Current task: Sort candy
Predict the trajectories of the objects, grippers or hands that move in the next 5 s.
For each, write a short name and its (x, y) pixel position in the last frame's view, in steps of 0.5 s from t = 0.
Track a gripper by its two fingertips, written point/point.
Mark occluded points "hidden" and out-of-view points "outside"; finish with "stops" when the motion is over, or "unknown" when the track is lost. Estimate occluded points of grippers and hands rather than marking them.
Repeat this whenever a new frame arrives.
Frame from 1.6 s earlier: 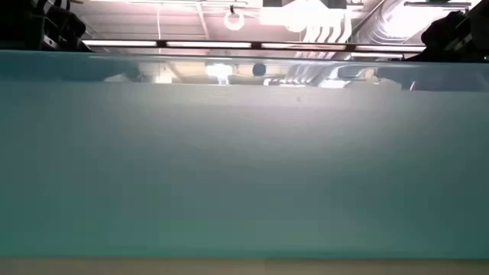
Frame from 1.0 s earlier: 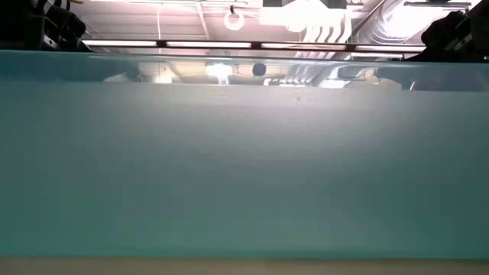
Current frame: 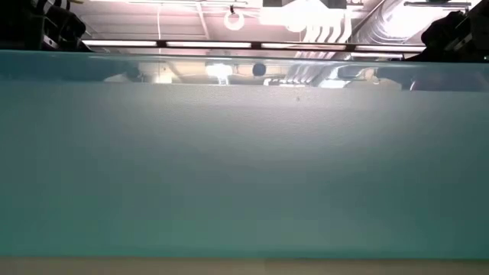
robot's right gripper: (378, 72)/(378, 72) (378, 72)/(378, 72) (378, 72)/(378, 72) (378, 72)/(378, 72) (381, 40)/(381, 40) outside outside outside outside outside outside

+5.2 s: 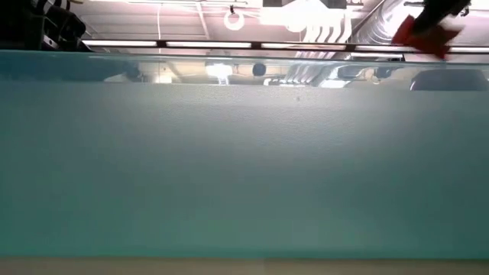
robot's left gripper: (128, 67)/(128, 67) (128, 67)/(128, 67) (128, 67)/(128, 67) (128, 67)/(128, 67) (128, 67)/(128, 67) (128, 67)/(128, 67) (127, 44)/(127, 44) outside outside outside outside
robot's right gripper: (410, 37)/(410, 37) (377, 125)/(377, 125) (338, 142)/(338, 142) (332, 164)/(332, 164) (340, 156)/(340, 153) (329, 31)/(329, 58) outside outside outside outside outside

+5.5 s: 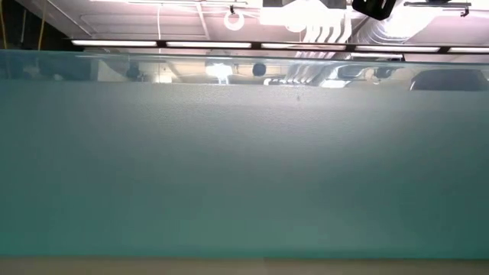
robot's left gripper: outside outside outside outside outside outside outside (192, 10)/outside (189, 31)/(193, 11) stops
robot's right gripper: outside outside outside outside outside outside outside (347, 43)/(347, 43) (373, 122)/(373, 123) (360, 159)/(360, 159) (357, 157)/(354, 156)

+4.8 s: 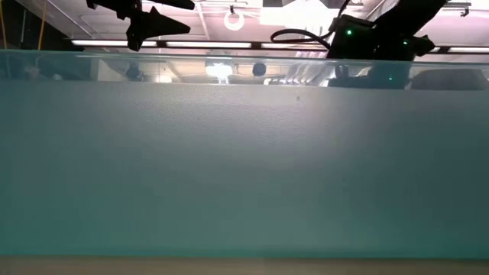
robot's left gripper: (190, 28)/(194, 8) (188, 17)/outside (179, 11)/outside outside outside outside outside outside outside outside outside
robot's right gripper: (352, 161)/(351, 161) (365, 116)/(360, 118) outside/(358, 5) outside outside outside outside stops

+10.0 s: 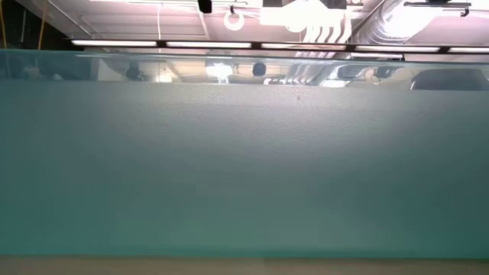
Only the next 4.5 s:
robot's left gripper: outside outside (191, 22)/(197, 6) (170, 68)/(177, 53) (172, 64)/(180, 52) (173, 62)/(178, 50) (167, 38)/(171, 17) (134, 29)/outside outside outside
robot's right gripper: outside outside (366, 38)/(366, 38) (415, 140)/(415, 140) (391, 157)/(391, 157) (377, 161)/(387, 166) (343, 63)/(353, 80) outside outside/(327, 8) outside/(327, 8)

